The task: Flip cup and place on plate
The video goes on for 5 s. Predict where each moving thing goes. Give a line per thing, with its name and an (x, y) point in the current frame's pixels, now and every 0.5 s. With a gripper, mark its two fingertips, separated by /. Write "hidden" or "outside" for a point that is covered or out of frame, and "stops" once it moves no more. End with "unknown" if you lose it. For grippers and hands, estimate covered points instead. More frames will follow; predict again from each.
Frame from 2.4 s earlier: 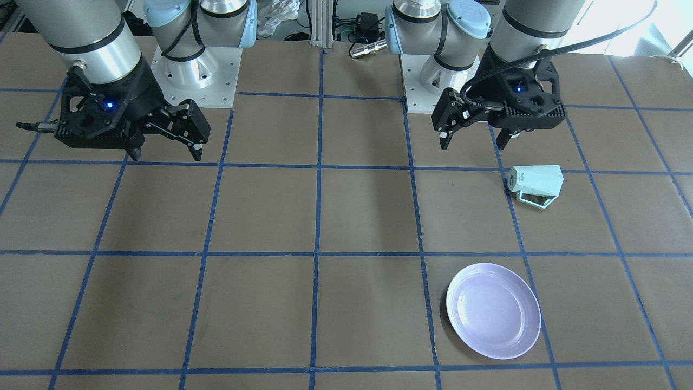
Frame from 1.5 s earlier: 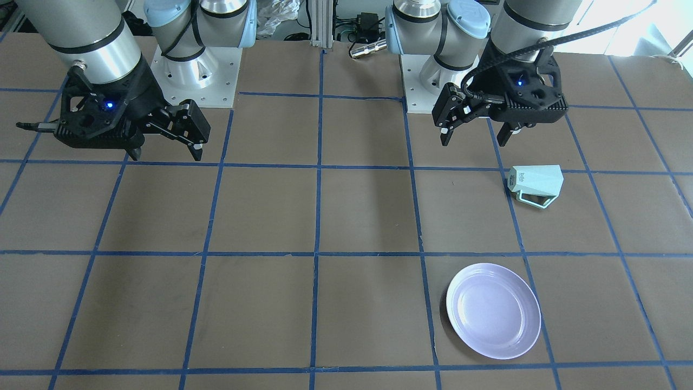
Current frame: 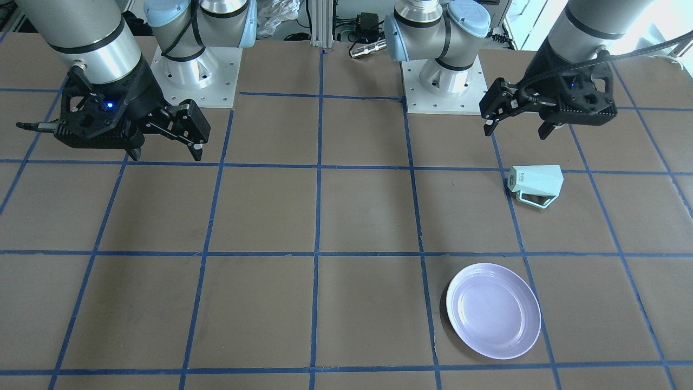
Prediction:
mint green faceted cup: (536, 183) (536, 183) (536, 183) (536, 183) (536, 183) (536, 183) (535, 181) (537, 178) (546, 176) (552, 195) (551, 221)
robot's left gripper: (536, 138)/(486, 135) (590, 138)/(545, 131) (603, 144)/(572, 135) (596, 165)/(572, 152) (577, 176)/(560, 162) (552, 178)/(542, 162) (537, 175)/(533, 166) (533, 164)/(532, 163) (543, 162)/(543, 161) (549, 168)/(548, 167) (537, 201)/(535, 200)

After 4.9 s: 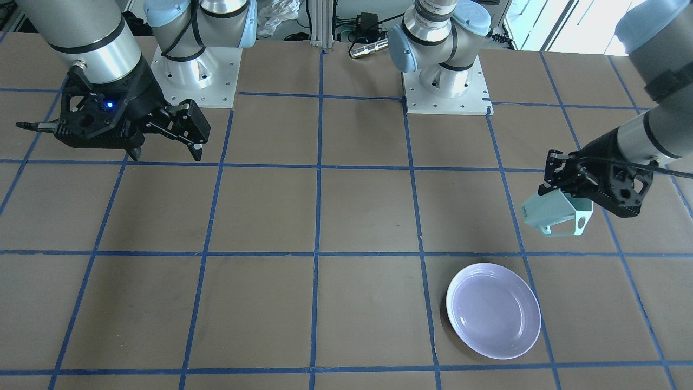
mint green faceted cup: (556, 211) (537, 252) (519, 284) (510, 297) (506, 304) stops
robot's left gripper: (541, 193)/(540, 192) (524, 232)/(522, 231) (506, 265)/(504, 264) (496, 278)/(495, 277) (491, 286)/(489, 285) (488, 288)/(482, 285) (512, 281)/(474, 258) (528, 218)/(479, 198) (508, 159)/(454, 150) (491, 142)/(436, 139) (490, 142)/(436, 139)

